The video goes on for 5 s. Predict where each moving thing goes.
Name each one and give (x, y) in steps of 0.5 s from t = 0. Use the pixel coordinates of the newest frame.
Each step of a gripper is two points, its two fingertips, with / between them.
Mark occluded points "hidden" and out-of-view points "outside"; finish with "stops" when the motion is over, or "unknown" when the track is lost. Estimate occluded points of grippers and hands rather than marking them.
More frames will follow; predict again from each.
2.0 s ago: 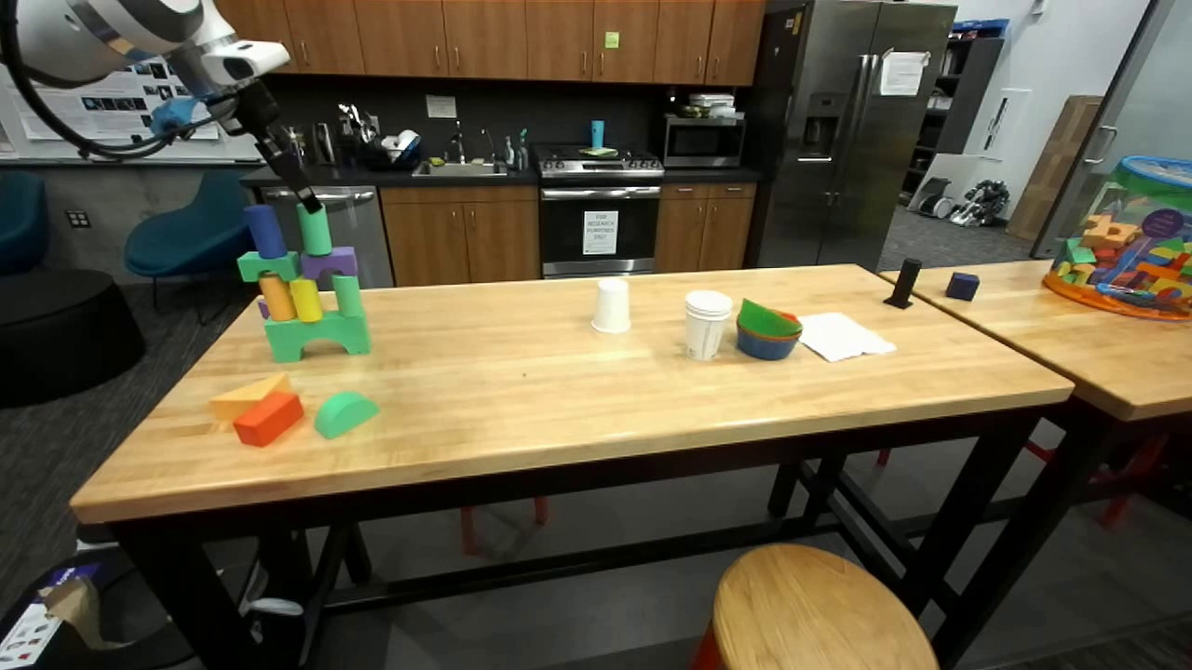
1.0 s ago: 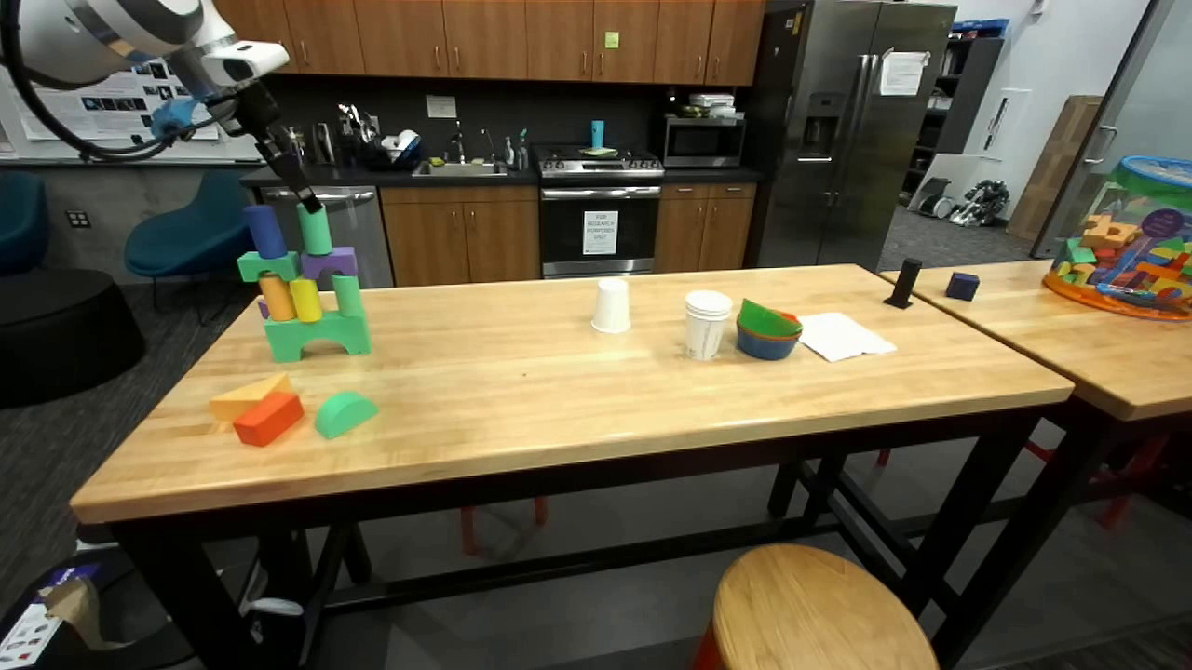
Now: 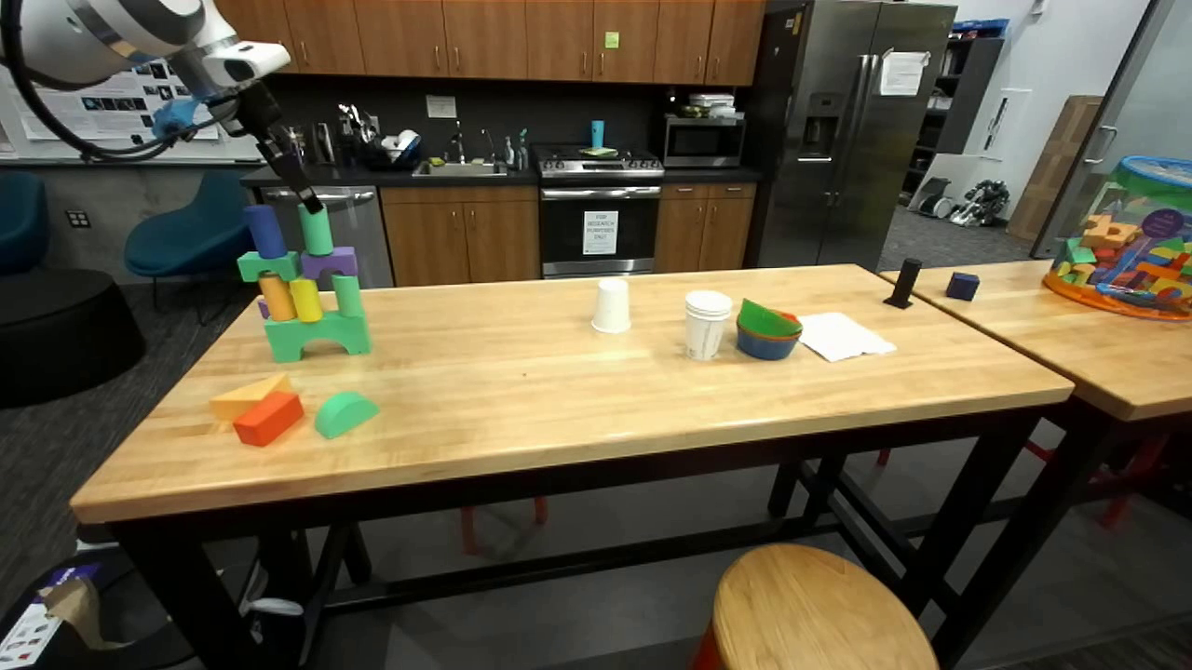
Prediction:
gripper: (320, 212)/(316, 207) (321, 212)/(314, 204) (321, 213)/(313, 203) (319, 210)/(309, 197) (341, 188)/(333, 173) (374, 157)/(358, 142) (405, 167)/(368, 151) (411, 171)/(368, 156) (401, 172)/(351, 159) (356, 166)/(296, 154) (343, 157)/(281, 149)

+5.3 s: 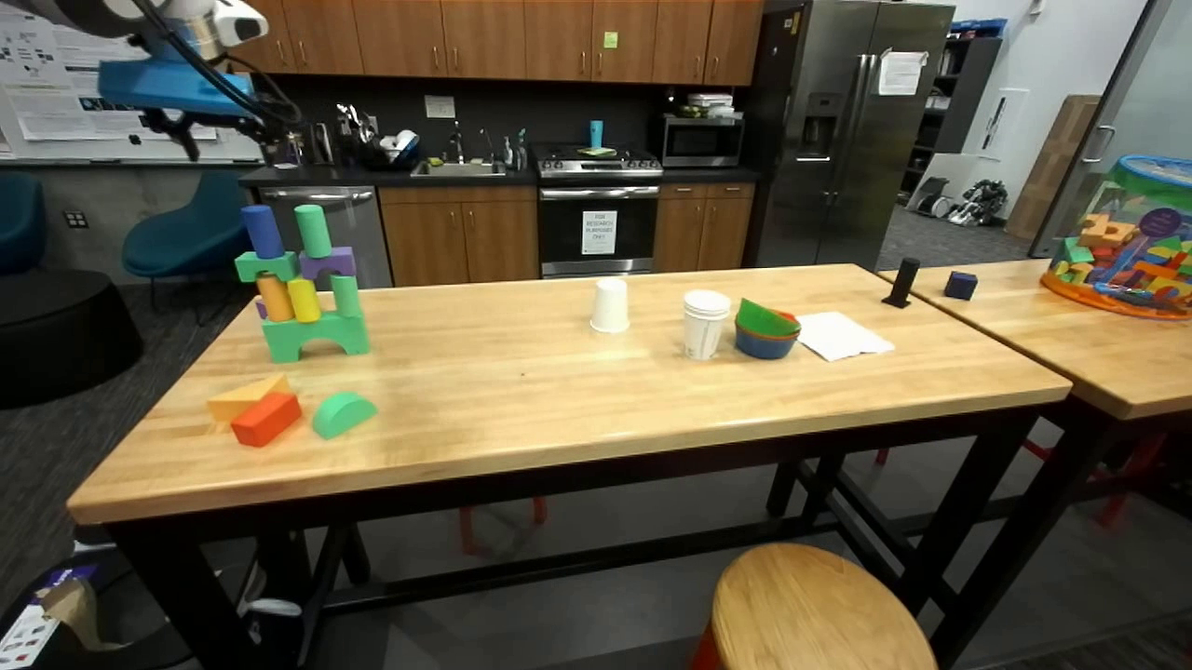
gripper: (273, 166)/(205, 160) (168, 171)/(85, 165) (179, 138)/(101, 134) (185, 143)/(107, 142) (191, 147)/(111, 145) (125, 62)/(20, 56) (142, 137)/(37, 131) (159, 212)/(55, 203) (191, 271)/(92, 269) (230, 308)/(141, 308) (256, 290)/(168, 298)

